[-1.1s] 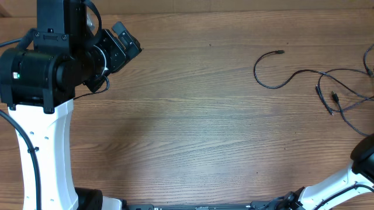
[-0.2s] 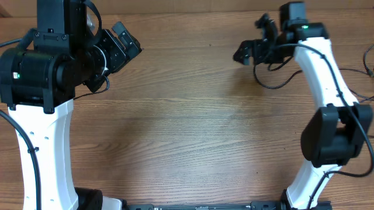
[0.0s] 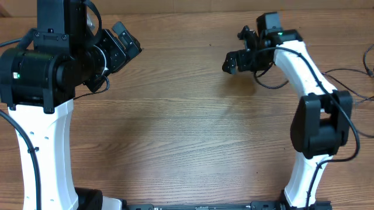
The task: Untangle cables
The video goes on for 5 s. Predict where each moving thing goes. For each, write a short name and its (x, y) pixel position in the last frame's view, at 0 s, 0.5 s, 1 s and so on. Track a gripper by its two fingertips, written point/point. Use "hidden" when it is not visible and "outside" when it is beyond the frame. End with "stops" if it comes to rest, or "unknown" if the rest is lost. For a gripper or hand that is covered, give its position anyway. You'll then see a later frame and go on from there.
black cable with curved end: (303, 76) (303, 75) (306, 73) (319, 69) (328, 65) stops
robot's left gripper: (110, 69)/(138, 44) (110, 69)/(138, 44) (110, 69)/(138, 44) (110, 69)/(138, 44) (110, 69)/(138, 44) (110, 69)/(138, 44) (110, 69)/(138, 44) (109, 75)/(138, 50) (93, 78)/(126, 56) (92, 68)/(130, 67) (91, 104)/(126, 107)
robot's right gripper: (225, 68)/(248, 66) (229, 77)/(252, 76) (241, 78)/(266, 76) (296, 80)/(321, 88) (297, 57)/(322, 64) (270, 48)/(299, 49) stops

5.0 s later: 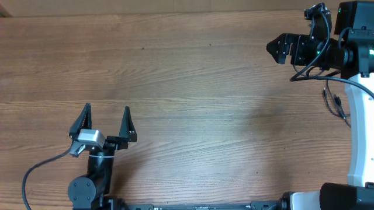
robot's left gripper: (91, 104)/(126, 107) (96, 123)/(127, 121) stops
robot's right gripper: (269, 48)/(298, 50) (269, 48)/(298, 50) (269, 48)/(298, 50) (269, 48)/(298, 50) (269, 47)/(298, 49) (263, 76)/(292, 66) (252, 124)/(280, 110) (258, 123)/(288, 114) (266, 118)/(296, 116) stops

